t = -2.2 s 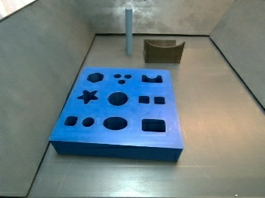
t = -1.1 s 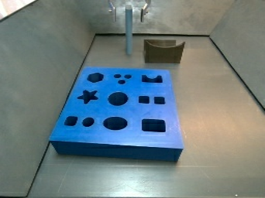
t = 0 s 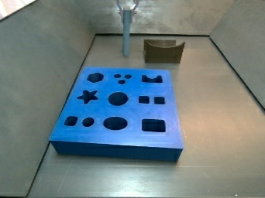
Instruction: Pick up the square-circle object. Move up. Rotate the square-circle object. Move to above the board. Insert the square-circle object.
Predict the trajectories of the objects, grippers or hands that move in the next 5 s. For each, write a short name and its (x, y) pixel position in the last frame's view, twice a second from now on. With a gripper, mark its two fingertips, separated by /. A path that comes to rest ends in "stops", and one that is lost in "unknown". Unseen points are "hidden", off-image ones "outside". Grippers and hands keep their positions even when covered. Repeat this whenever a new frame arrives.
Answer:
grey-blue square-circle peg: (126, 31) (126, 19) (117, 8) (115, 2) (115, 8) (115, 25) (116, 36) stops
gripper: (133, 23)/(122, 23) (133, 9)/(122, 9) outside outside outside (123, 16)/(110, 16) (129, 29)/(106, 28) (131, 15)/(104, 15) (130, 2)/(102, 2) (129, 5)/(104, 1) (125, 6)/(107, 0)

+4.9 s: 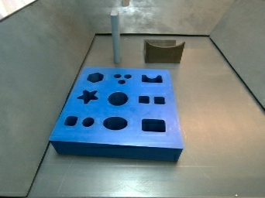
grey-blue square-circle peg: (116, 37) (116, 37) (116, 37) (116, 37) (116, 37) (121, 30) (127, 14) (132, 0) (131, 0) (128, 0) (127, 0)
gripper: (126, 6)/(106, 1) (122, 7)/outside (117, 7)/outside (115, 14)/(116, 6) (116, 33)/(117, 23) (122, 23)/(122, 19) (129, 2)/outside outside outside outside outside

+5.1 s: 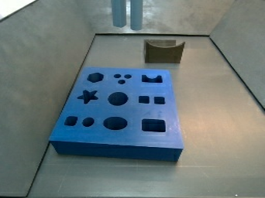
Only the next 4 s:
grey-blue square-circle peg: (126, 0) (124, 0) (112, 15) (94, 40) (75, 64) (68, 76) (65, 81) (64, 85) (63, 90)
gripper: outside outside outside (97, 26)/(66, 26) (88, 61)/(61, 62) (84, 72)/(59, 73) (79, 75)/(54, 76) (77, 80)/(53, 80) (77, 93)/(55, 91)

